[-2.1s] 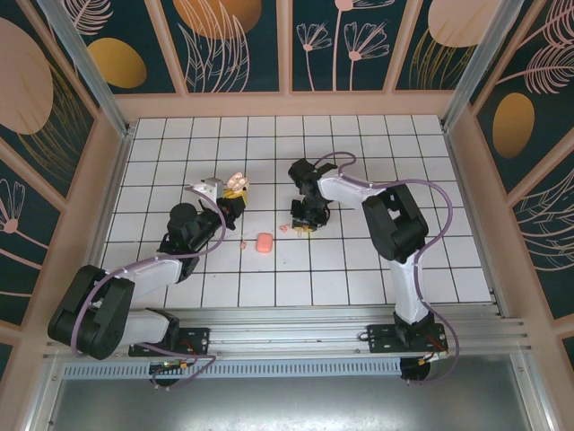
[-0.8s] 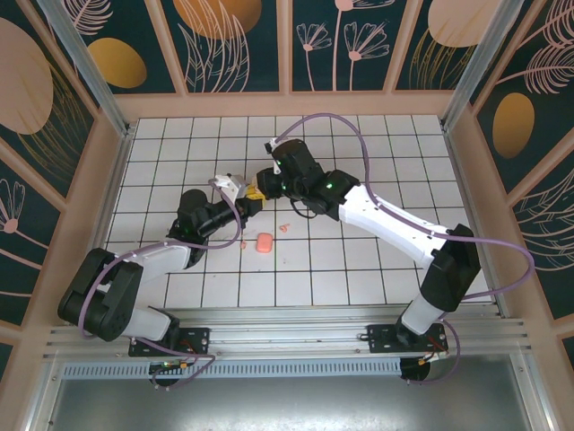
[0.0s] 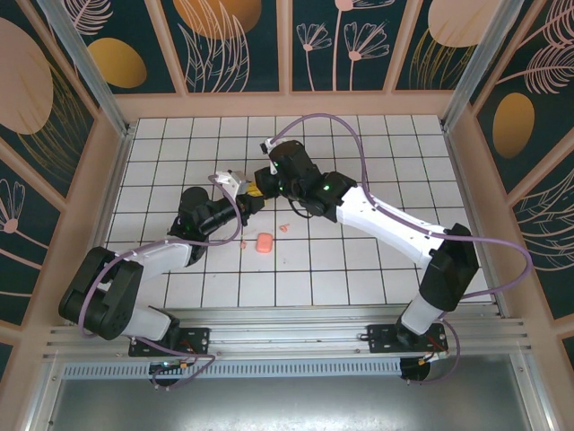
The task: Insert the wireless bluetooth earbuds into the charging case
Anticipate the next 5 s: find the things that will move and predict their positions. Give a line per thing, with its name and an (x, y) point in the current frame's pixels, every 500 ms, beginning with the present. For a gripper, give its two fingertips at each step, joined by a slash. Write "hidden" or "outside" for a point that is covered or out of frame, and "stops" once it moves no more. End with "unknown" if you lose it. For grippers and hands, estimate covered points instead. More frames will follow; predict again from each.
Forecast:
robot's right gripper: (260, 176)/(265, 174) (257, 176)/(262, 175) (260, 178)/(265, 177) (262, 180)/(268, 181) (260, 181)/(268, 183) (257, 179)/(268, 181) (257, 178)/(269, 180) (259, 178)/(272, 181) (259, 180)/(274, 182) (261, 180)/(276, 183) (263, 180)/(279, 183)

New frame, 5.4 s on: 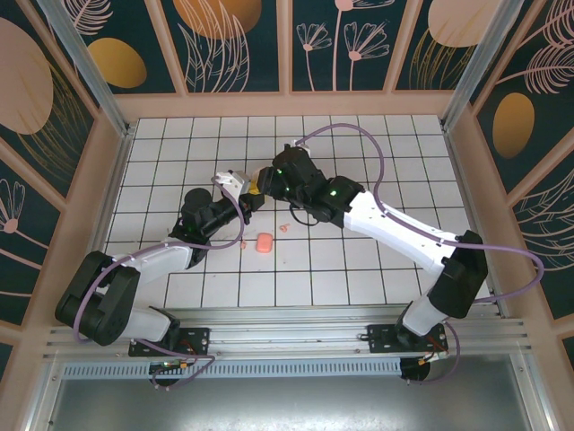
robot's right gripper: (265, 178)/(282, 181) (270, 176)/(286, 180) (271, 176)/(279, 178) (266, 175)/(271, 177) (265, 177)/(269, 178) (264, 177)/(271, 179) (269, 165)/(276, 167) (266, 169)/(271, 170) (264, 171)/(269, 172) (261, 175)/(265, 175) (260, 175)/(265, 175)

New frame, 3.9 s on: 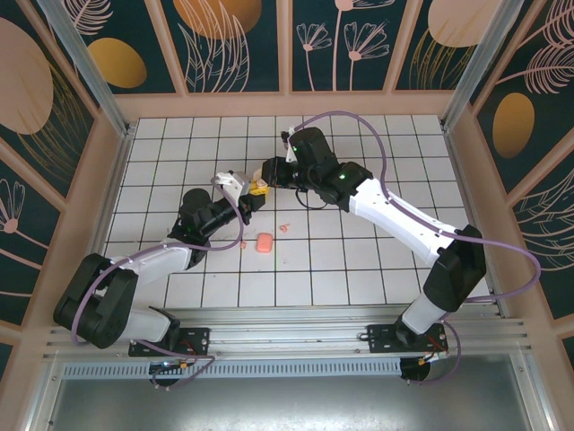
pale pink charging case: (261, 178) (261, 178) (260, 178) (260, 179) (261, 179) (262, 180) (270, 182) (278, 185) (283, 191) stops
pale pink earbud: (261, 182) hidden hidden hidden hidden (263, 186) (268, 187) (275, 189) (279, 194) (280, 196) hidden
robot's left gripper: (264, 184)/(267, 187) (264, 185)/(267, 188) (264, 184)/(267, 188) (263, 185)/(267, 188) (264, 187)/(267, 190) (264, 187)/(268, 190) (270, 187)/(273, 191) (277, 193)/(279, 198) (284, 198)/(285, 203) stops
robot's right gripper: (264, 171)/(269, 172) (261, 174)/(266, 174) (260, 175)/(265, 175) (261, 176)/(265, 177) (263, 181)/(271, 182) (265, 174)/(275, 175) (285, 165)/(293, 166) (283, 171)/(292, 169) (285, 172)/(294, 166) (282, 181)/(290, 176) (276, 188)/(282, 183)

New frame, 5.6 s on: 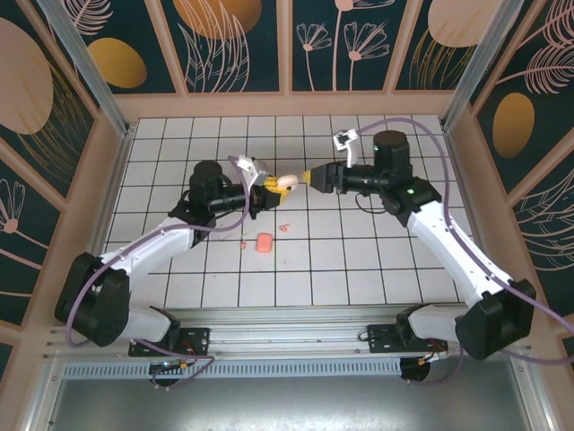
pale pink charging case: (287, 182) (318, 170) (333, 183) (347, 196) (352, 193) (351, 196) (351, 196) (351, 196) hidden hidden hidden
robot's left gripper: (285, 186)/(287, 190) (315, 176)/(318, 178) (339, 187)/(342, 187) (345, 203)/(348, 202) (351, 199)/(354, 198) (344, 203)/(352, 200) (332, 203)/(343, 201) (293, 200)/(308, 199) (234, 227)/(253, 223) (222, 248)/(243, 242) (241, 249)/(259, 246)
robot's right gripper: (304, 176)/(312, 173) (357, 178)/(367, 186) (376, 188)/(385, 198) (376, 191)/(384, 201) (375, 193)/(384, 202) (374, 193)/(383, 203) (375, 191)/(384, 200) (351, 194)/(360, 202) (314, 201)/(326, 206) (299, 199)/(311, 204) (305, 204)/(319, 209)

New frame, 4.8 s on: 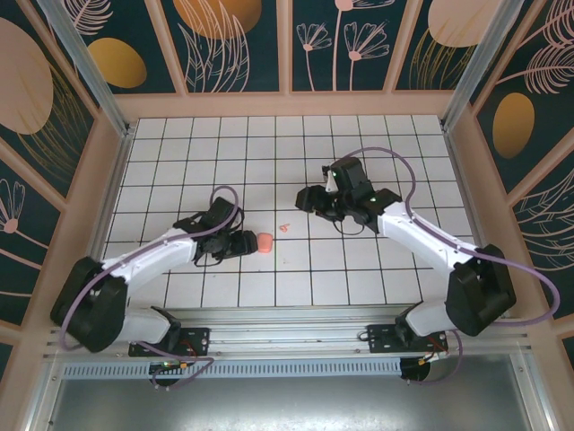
coral charging case: (265, 242) (265, 242) (265, 242) (264, 243) (264, 244) (268, 238) (275, 226) (282, 215) hidden hidden hidden
robot's left gripper: (234, 250)/(252, 246) (246, 239)/(264, 237) (253, 226)/(270, 227) (256, 237)/(273, 238) (258, 240)/(273, 242) (257, 239)/(270, 241) (262, 226)/(273, 230) (278, 205)/(286, 213) (287, 206)/(291, 219) (287, 211)/(289, 225) (288, 218)/(288, 231)
robot's right gripper: (298, 202)/(311, 207) (313, 203)/(326, 209) (316, 203)/(329, 210) (322, 207)/(335, 214) (325, 208)/(338, 216) (329, 207)/(342, 215) (334, 210)/(347, 217) (330, 209)/(341, 214) (322, 209)/(331, 213) (312, 215)/(320, 216) (301, 218)/(309, 217)

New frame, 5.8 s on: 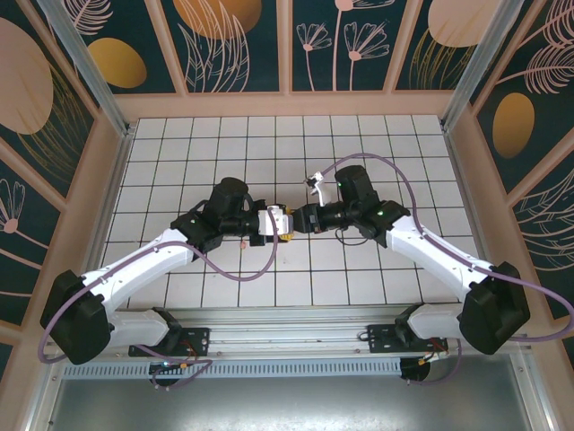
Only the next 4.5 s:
coral charging case: hidden hidden (298, 222) (303, 206) (299, 200) (292, 197) (286, 194) (278, 193) (274, 196) (274, 196)
robot's left gripper: (291, 217)/(292, 231) (290, 216)/(291, 232) (285, 205)/(291, 227) (268, 197)/(276, 215) (258, 191)/(265, 206) (258, 186)/(262, 203) (265, 184)/(267, 202) (273, 194)/(272, 209) (274, 196)/(274, 204) (273, 196)/(273, 202)
robot's right gripper: (287, 222)/(293, 221) (288, 222)/(291, 221) (299, 218)/(302, 218) (308, 202)/(311, 202) (315, 188)/(317, 187) (314, 183)/(316, 181) (295, 193)/(296, 190) (285, 193)/(285, 189) (281, 198)/(281, 194) (282, 202)/(282, 186)

